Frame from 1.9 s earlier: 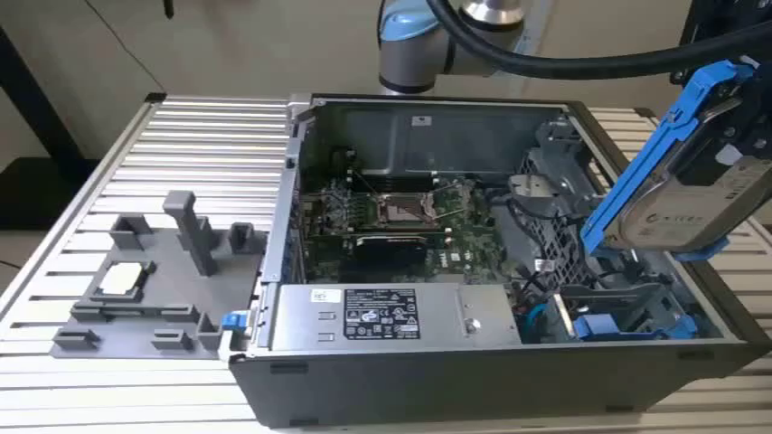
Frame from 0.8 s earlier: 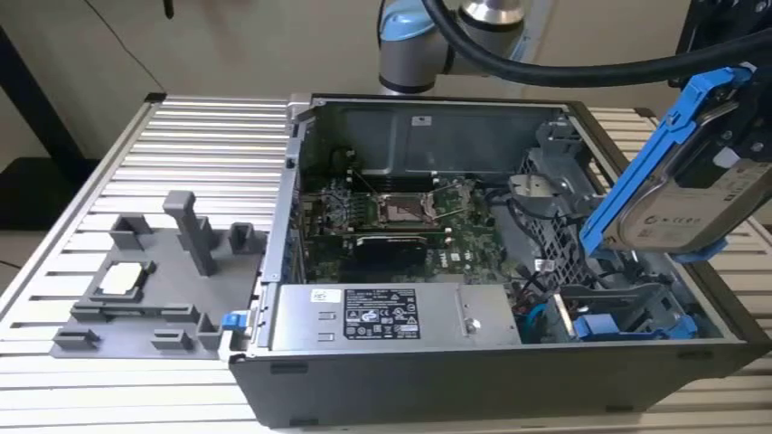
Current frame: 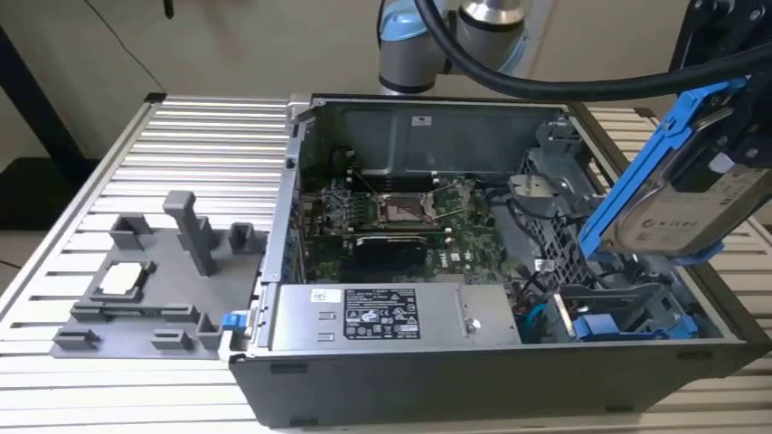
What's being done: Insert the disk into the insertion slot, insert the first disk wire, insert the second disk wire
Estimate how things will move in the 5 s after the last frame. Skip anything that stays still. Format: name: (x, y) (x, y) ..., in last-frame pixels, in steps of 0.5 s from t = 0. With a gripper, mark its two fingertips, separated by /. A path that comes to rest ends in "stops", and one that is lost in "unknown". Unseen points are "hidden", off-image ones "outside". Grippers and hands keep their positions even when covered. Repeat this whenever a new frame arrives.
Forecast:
hard disk in blue caddy: (707, 175) (707, 175) (706, 177) (703, 181) (700, 187) (695, 194) (691, 200) (690, 202) (689, 205) stops
gripper: (668, 164)/(688, 186) (668, 165)/(687, 186) (668, 165)/(687, 186) (666, 168)/(685, 189) (662, 174)/(680, 196) (657, 182)/(675, 203) (653, 189)/(670, 211) (651, 193)/(668, 215) (651, 194)/(668, 215) stops

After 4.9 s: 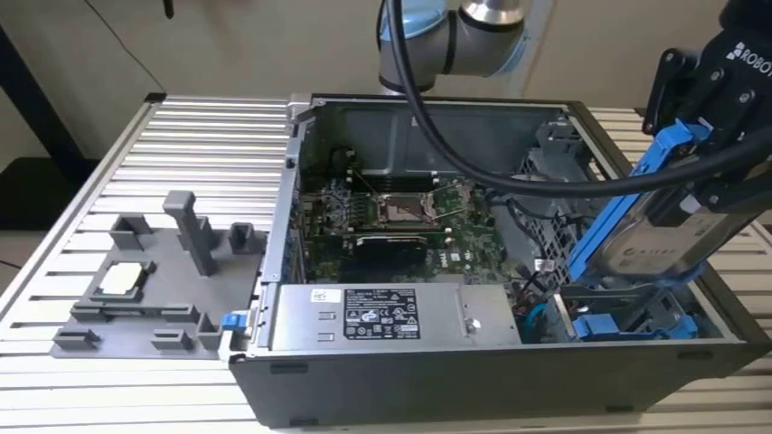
hard disk in blue caddy: (686, 209) (685, 211) (683, 214) (682, 216) (679, 219) (675, 225) (672, 231) (669, 236) (667, 239) (665, 243) (663, 246)
gripper: (648, 198)/(665, 220) (646, 201)/(663, 222) (646, 202)/(662, 223) (645, 203)/(661, 224) (642, 209)/(658, 230) (638, 215)/(653, 236) (637, 220)/(652, 241) (639, 224)/(654, 246) (638, 228)/(653, 250) (636, 231)/(651, 253) (636, 235)/(651, 257)

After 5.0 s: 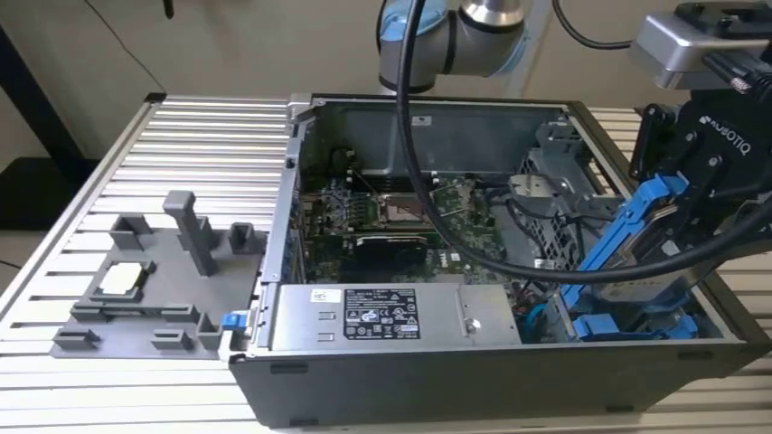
hard disk in blue caddy: (663, 246) (661, 249) (656, 255) (650, 262) (645, 268) (640, 274) (635, 281) (604, 316) (595, 327) stops
gripper: (636, 235)/(651, 257) (635, 238)/(649, 260) (630, 244)/(644, 266) (625, 251)/(639, 272) (620, 256)/(633, 278) (616, 261)/(628, 283) (615, 263)/(627, 284) (613, 258)/(630, 288) (622, 246)/(640, 276) (632, 233)/(652, 263) (636, 229)/(655, 259)

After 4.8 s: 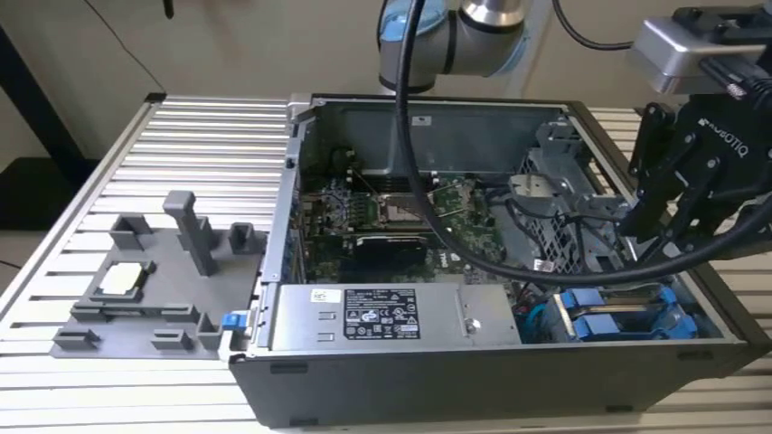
gripper: (634, 231)/(653, 260) (639, 225)/(658, 254) (639, 220)/(658, 250) (639, 222)/(657, 251) (637, 225)/(657, 254) (638, 224)/(657, 253) (641, 223)/(661, 252) (643, 222)/(664, 250) (642, 219)/(662, 248) (638, 217)/(658, 245) (637, 216)/(657, 243)

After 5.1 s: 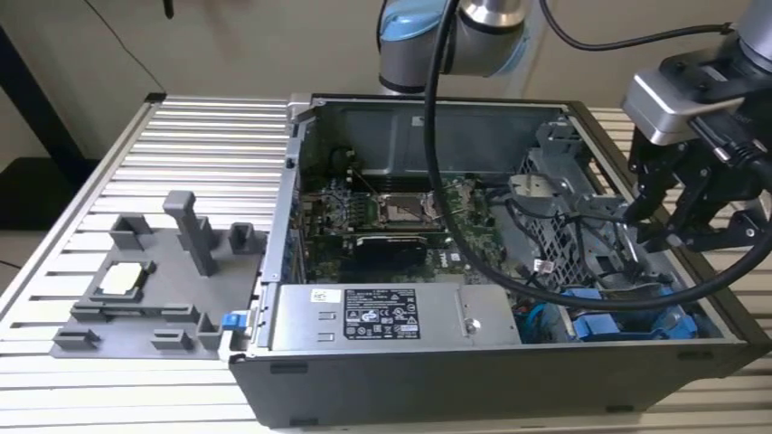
gripper: (637, 216)/(658, 243) (639, 215)/(660, 242) (642, 213)/(664, 241) (643, 213)/(665, 240) (643, 216)/(665, 242) (640, 215)/(663, 242) (643, 220)/(659, 238) (648, 225)/(654, 233) (648, 228)/(655, 236) (647, 232)/(654, 240) (645, 234)/(652, 242)

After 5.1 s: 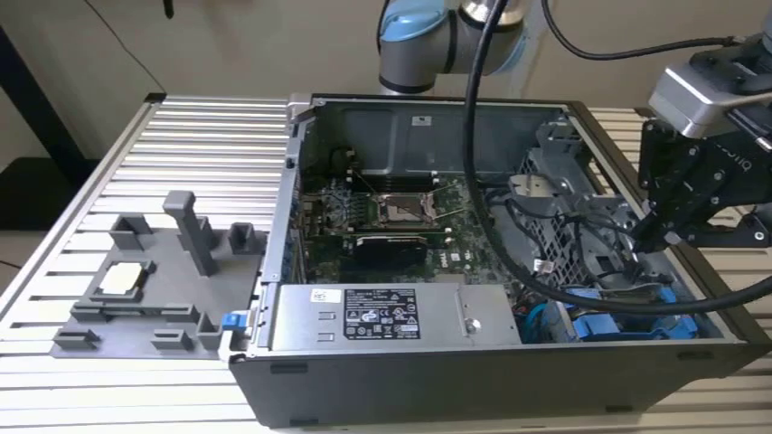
gripper: (646, 235)/(652, 243) (647, 240)/(653, 248) (647, 245)/(653, 253) (647, 249)/(653, 258) (647, 254)/(653, 262) (647, 258)/(653, 266) (648, 263)/(654, 271) (647, 265)/(653, 274) (646, 268)/(651, 276) stops

